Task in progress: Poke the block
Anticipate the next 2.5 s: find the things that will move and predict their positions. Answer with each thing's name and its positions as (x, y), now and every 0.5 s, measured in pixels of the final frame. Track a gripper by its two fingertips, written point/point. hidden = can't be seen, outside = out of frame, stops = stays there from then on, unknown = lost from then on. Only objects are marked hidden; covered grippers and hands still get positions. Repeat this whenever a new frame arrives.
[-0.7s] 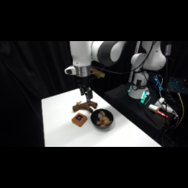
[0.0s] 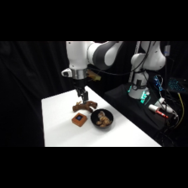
robot gripper: (79, 97)/(84, 104) (76, 102)/(78, 105) (76, 106)/(78, 108) (77, 110)/(78, 111) (79, 113)/(80, 114) (79, 116)/(79, 117)

